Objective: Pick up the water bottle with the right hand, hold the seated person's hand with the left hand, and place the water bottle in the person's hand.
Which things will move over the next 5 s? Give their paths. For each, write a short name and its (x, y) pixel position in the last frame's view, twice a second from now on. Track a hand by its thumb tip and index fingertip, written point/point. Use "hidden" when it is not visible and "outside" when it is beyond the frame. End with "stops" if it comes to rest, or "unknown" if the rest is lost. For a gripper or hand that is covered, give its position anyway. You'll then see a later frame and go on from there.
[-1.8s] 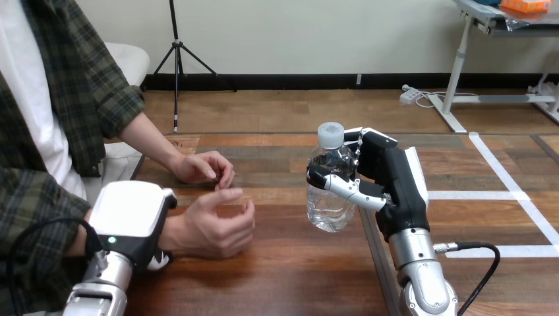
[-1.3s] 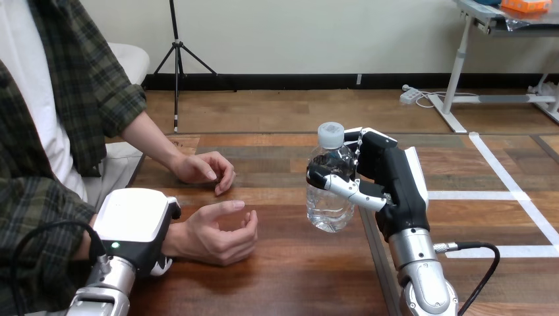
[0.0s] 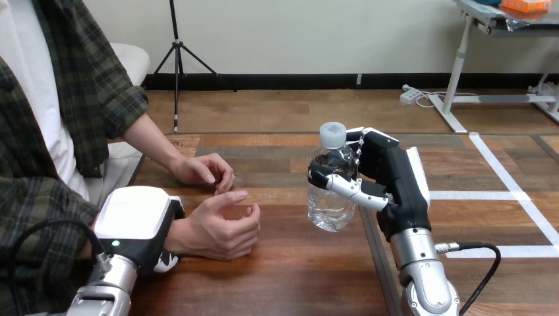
left robot hand: (177, 257)/(181, 213) (179, 257)/(182, 213) (182, 257)/(183, 213) (195, 259)/(193, 214) (212, 263)/(208, 215) (226, 258)/(220, 211) (234, 255)/(227, 206) (235, 255)/(229, 206) (235, 254)/(229, 205) (236, 257)/(231, 208) (239, 258)/(234, 209)
human hand (nearer to camera) on the right: (247, 194)/(255, 205) (249, 194)/(256, 205) (252, 194)/(257, 204) (256, 201)/(261, 207) (264, 208)/(270, 213) (275, 201)/(283, 205) (284, 191)/(295, 199) (286, 189)/(303, 203) (287, 188)/(307, 205) (288, 193)/(307, 208) (291, 197)/(307, 209)

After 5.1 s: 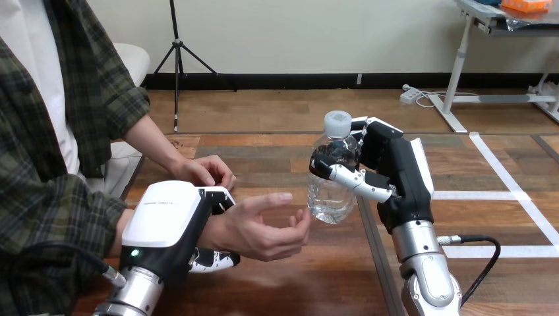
clear plastic water bottle: (335, 170) (331, 168) (327, 160) (322, 156) (317, 157) (315, 159) (317, 160) (322, 165) (328, 171) (333, 173) (334, 172)
left robot hand: (240, 258)/(235, 210) (247, 259)/(242, 210) (259, 259)/(254, 209) (267, 262)/(260, 210) (267, 263)/(261, 210) (266, 263)/(260, 211) (263, 262)/(257, 210) stops
right robot hand: (311, 163)/(322, 151) (307, 161)/(319, 148) (303, 154)/(314, 140) (298, 151)/(310, 135) (293, 152)/(305, 136) (289, 154)/(303, 138) (292, 155)/(306, 139) (297, 159)/(311, 144) (304, 166)/(317, 150) (309, 168)/(323, 153) (309, 168)/(324, 152)
human hand (nearer to camera) on the right: (292, 197)/(307, 209) (300, 198)/(316, 213) (313, 195)/(337, 215) (321, 198)/(350, 216) (321, 200)/(351, 217) (320, 201)/(349, 218) (319, 199)/(346, 217) (317, 195)/(344, 213) stops

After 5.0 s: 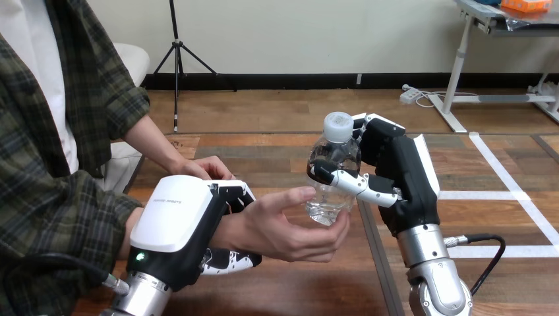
human hand (nearer to camera) on the right: (315, 191)/(347, 210) (314, 189)/(348, 211) (310, 185)/(346, 208) (307, 183)/(347, 209) (307, 182)/(348, 209) (308, 180)/(349, 208) (309, 183)/(349, 210) (309, 185)/(349, 212) (309, 186)/(350, 213) stops

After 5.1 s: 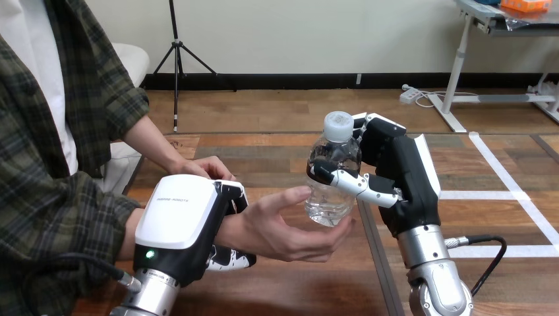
clear plastic water bottle: (334, 172) (332, 172) (330, 180) (327, 192) (324, 196) (319, 196) (317, 196) (317, 196) (316, 196) (316, 196) (311, 193)
right robot hand: (308, 168)/(324, 151) (307, 168)/(323, 150) (306, 180)/(320, 157) (306, 197)/(316, 168) (302, 202)/(313, 169) (298, 203)/(311, 163) (297, 204)/(310, 160) (296, 204)/(309, 158) (296, 204)/(308, 157) (296, 204)/(307, 157) (293, 204)/(300, 148)
human hand (nearer to camera) on the right: (311, 190)/(351, 216) (311, 193)/(351, 217) (308, 200)/(352, 223) (304, 209)/(353, 232) (293, 192)/(347, 233) (288, 180)/(342, 231) (287, 178)/(339, 230) (287, 178)/(336, 229) (286, 178)/(334, 229) (286, 179)/(334, 229) (283, 178)/(329, 229)

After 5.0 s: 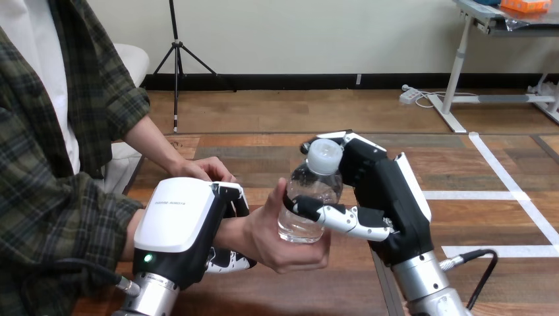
clear plastic water bottle: (311, 193) (309, 193) (307, 190) (305, 192) (303, 197) (301, 202) (297, 205) (281, 193) (256, 175) (230, 163) (212, 157)
left robot hand: (256, 261)/(247, 214) (253, 262)/(245, 215) (248, 263)/(243, 213) (253, 268)/(248, 193) (262, 273)/(256, 172) (279, 280)/(269, 166) (292, 286)/(280, 162) (291, 288)/(282, 163) (299, 289)/(285, 161) (316, 274)/(285, 146) (323, 254)/(287, 134)
right robot hand: (293, 204)/(300, 148) (291, 212)/(302, 122) (288, 219)/(317, 106) (288, 221)/(320, 104) (289, 222)/(320, 106) (290, 222)/(322, 105) (290, 220)/(324, 104) (292, 216)/(329, 102) (295, 207)/(333, 98) (312, 180)/(351, 87) (333, 159)/(368, 82)
human hand (farther from camera) on the left: (213, 184)/(225, 192) (212, 184)/(225, 192) (212, 184)/(225, 192) (211, 184)/(224, 191) (210, 184)/(222, 189) (210, 185)/(221, 188) (210, 185)/(220, 187) (211, 185)/(224, 185) (212, 186)/(233, 178) (205, 183)/(230, 179) (200, 181)/(228, 178)
human hand (nearer to camera) on the right: (283, 178)/(329, 229) (281, 179)/(326, 231) (278, 177)/(323, 233) (277, 180)/(321, 236) (276, 185)/(318, 238) (278, 191)/(313, 239) (277, 195)/(306, 237) (263, 186)/(291, 221) (239, 174)/(268, 204) (211, 159)/(244, 192) (193, 151)/(230, 185)

